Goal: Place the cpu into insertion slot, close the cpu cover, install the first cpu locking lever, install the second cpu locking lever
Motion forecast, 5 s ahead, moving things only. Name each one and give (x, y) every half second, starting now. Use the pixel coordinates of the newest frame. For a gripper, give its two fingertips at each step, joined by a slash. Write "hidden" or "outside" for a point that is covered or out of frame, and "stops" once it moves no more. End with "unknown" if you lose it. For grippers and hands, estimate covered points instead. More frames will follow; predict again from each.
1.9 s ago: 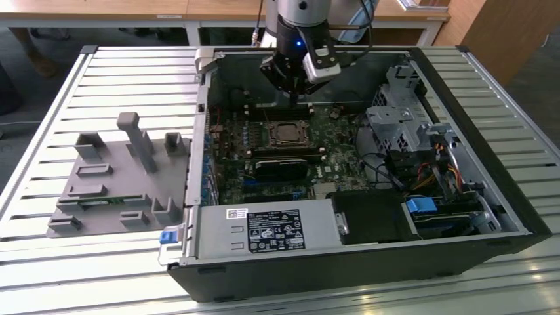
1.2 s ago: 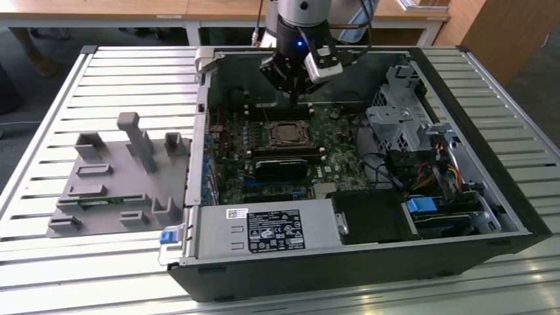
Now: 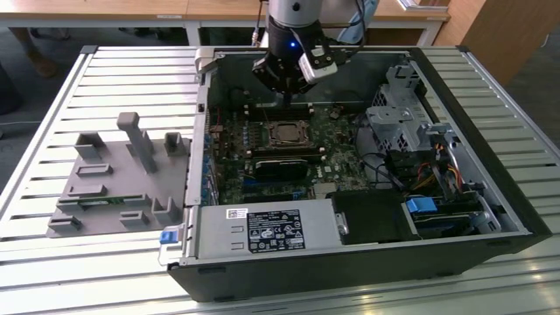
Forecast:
gripper: (286, 109)/(285, 109) (285, 109)/(285, 109) (283, 109)/(282, 109) (278, 110)/(278, 110) (271, 110)/(271, 110) (267, 111)/(267, 111) (261, 113)/(261, 113) (258, 113)/(257, 113) (256, 112)/(256, 112) stops

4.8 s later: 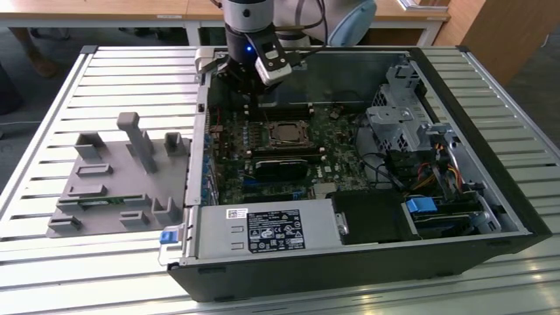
metal CPU locking lever: (266, 115) (266, 115) (266, 115) (266, 115) (267, 114) (270, 114) (275, 114) stops
gripper: (254, 110)/(254, 110) (254, 108)/(254, 108) (254, 107)/(254, 107) (257, 107)/(256, 107) (261, 107)/(261, 107) (266, 106)/(265, 106) (271, 106)/(271, 106) (276, 106)/(276, 106) stops

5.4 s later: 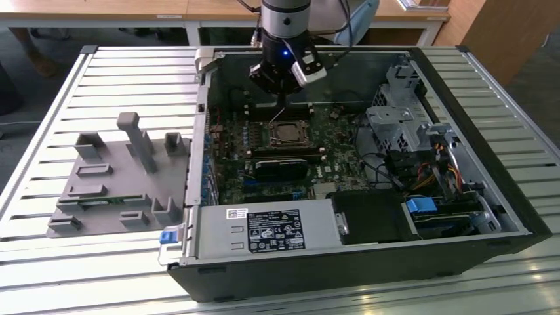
gripper: (281, 107)/(280, 107) (282, 108)/(282, 108) (284, 109)/(284, 109) (287, 110)/(286, 110) (288, 112)/(288, 112) (289, 114)/(289, 114) (291, 114)/(290, 114) (292, 116)/(292, 116) stops

